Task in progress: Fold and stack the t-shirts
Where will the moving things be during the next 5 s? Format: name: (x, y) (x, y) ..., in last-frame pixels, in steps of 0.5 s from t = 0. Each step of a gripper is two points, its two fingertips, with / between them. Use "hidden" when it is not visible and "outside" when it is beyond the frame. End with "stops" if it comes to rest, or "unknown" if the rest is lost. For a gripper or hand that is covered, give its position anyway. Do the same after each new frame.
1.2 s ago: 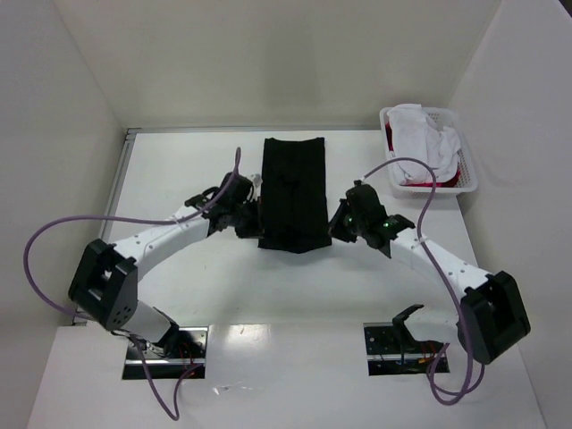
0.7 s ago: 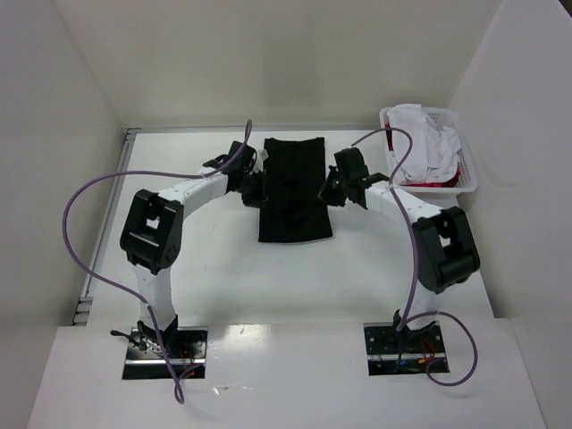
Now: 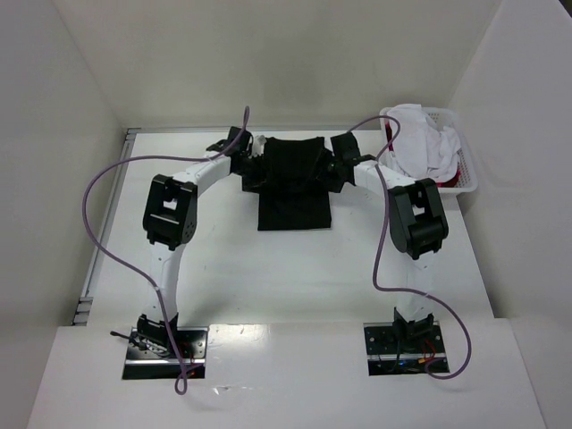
black t-shirt: (294, 184) (294, 184) (294, 184) (294, 184) (292, 186) (284, 194) (276, 202) stops
robot's left gripper: (263, 192)/(280, 188) (242, 179)/(263, 173) (251, 230)/(271, 225) (257, 225)/(270, 221) (263, 225)/(263, 225) (261, 244)/(261, 244) (245, 203)/(245, 203) (247, 186)/(247, 186) (228, 176)/(248, 167) (248, 176)/(251, 175) (258, 195)/(258, 194)
robot's right gripper: (307, 179)/(323, 187) (315, 164)/(338, 176) (317, 215)/(341, 224) (321, 219)/(335, 225) (323, 220)/(323, 220) (309, 238)/(309, 238) (312, 201)/(312, 201) (310, 184)/(310, 184) (306, 168)/(325, 177) (306, 177)/(309, 178) (300, 190)/(303, 192)

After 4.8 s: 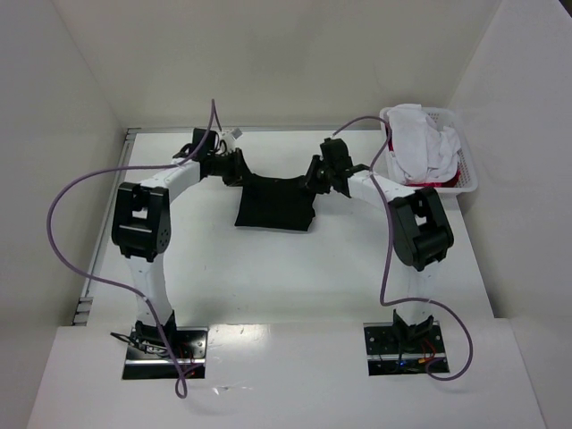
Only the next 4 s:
black t-shirt: (275, 203) (276, 201) (276, 200) (276, 200) (271, 196) (256, 184) (223, 171) (184, 165) (162, 161)
robot's left gripper: (258, 183)/(258, 183) (250, 187)/(251, 187) (230, 179)/(248, 171) (233, 208)/(250, 200) (245, 206)/(260, 199) (248, 191)/(248, 191) (184, 167)/(184, 167) (139, 159)/(139, 159) (118, 161)/(140, 146)
robot's right gripper: (300, 186)/(304, 187) (299, 185)/(302, 186) (305, 177)/(312, 180) (324, 155)/(348, 166) (331, 173)/(356, 184) (336, 175)/(361, 186) (336, 173)/(362, 184) (333, 175)/(359, 186) (334, 169)/(359, 180)

